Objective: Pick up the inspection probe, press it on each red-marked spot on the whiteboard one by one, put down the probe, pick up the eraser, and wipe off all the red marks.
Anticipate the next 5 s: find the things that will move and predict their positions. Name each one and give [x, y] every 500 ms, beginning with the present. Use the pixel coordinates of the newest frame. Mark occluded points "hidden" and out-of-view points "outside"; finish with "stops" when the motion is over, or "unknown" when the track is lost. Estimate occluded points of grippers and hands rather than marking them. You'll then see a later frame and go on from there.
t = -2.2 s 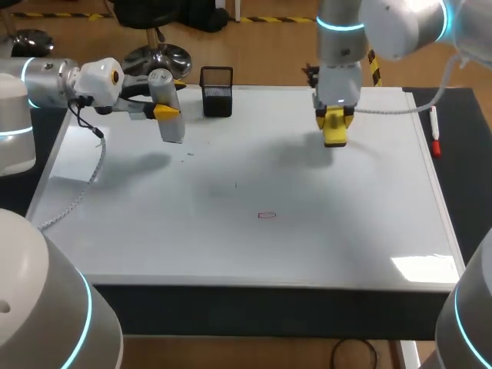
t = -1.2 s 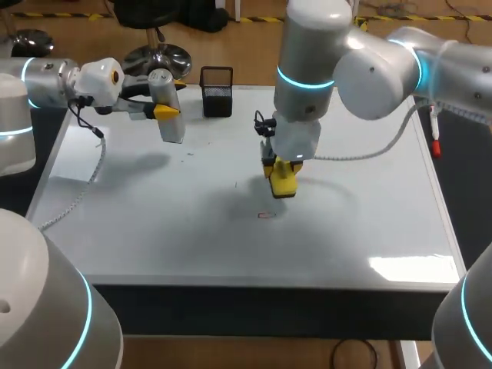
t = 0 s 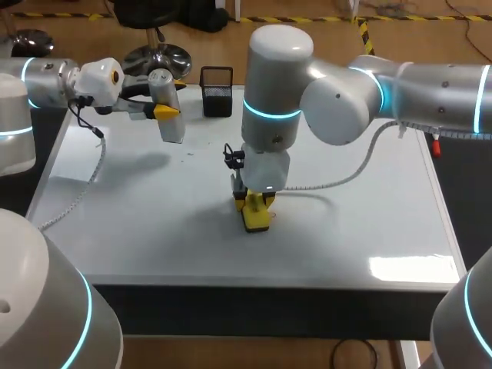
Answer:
yellow whiteboard eraser: [254, 211] [263, 209] [274, 207] [288, 204] [273, 210] [258, 216] [266, 215] [290, 209] [300, 201] [317, 184] [336, 153]
robot's right gripper: [254, 206] [258, 206] [277, 202] [288, 200] [260, 205] [252, 214] [263, 218] [290, 207] [299, 200] [318, 180] [338, 151]

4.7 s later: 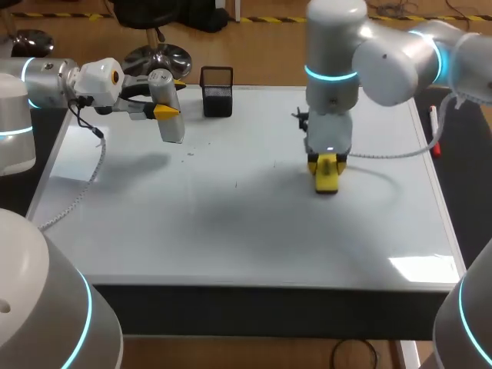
yellow whiteboard eraser: [327, 173] [342, 140] [341, 111] [318, 101] [299, 96] [284, 96] [279, 98] stops
robot's right gripper: [327, 170] [343, 138] [342, 109] [320, 98] [299, 93] [283, 94] [280, 99] [280, 99] [289, 86] [327, 64] [364, 46]

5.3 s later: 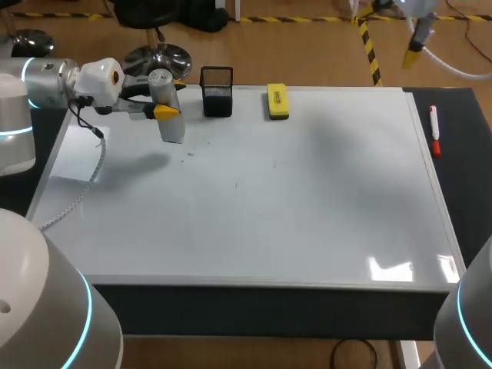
gray inspection probe: [167, 106] [167, 106] [167, 106] [169, 100] [179, 73] [197, 42] [214, 36] [216, 39] [217, 45] [216, 53] [216, 61]
robot's left gripper: [176, 96] [176, 96] [176, 96] [176, 96] [190, 59] [209, 29] [225, 27] [229, 29] [227, 34] [225, 42] [226, 49]
robot's right gripper: [384, 44] [390, 53] [388, 57] stops

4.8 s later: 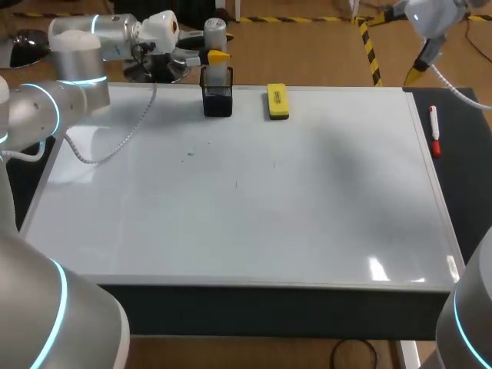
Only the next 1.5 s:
gray inspection probe: [216, 57] [217, 67] [217, 69] [216, 72]
robot's left gripper: [226, 45] [226, 54] [227, 55] [223, 52]

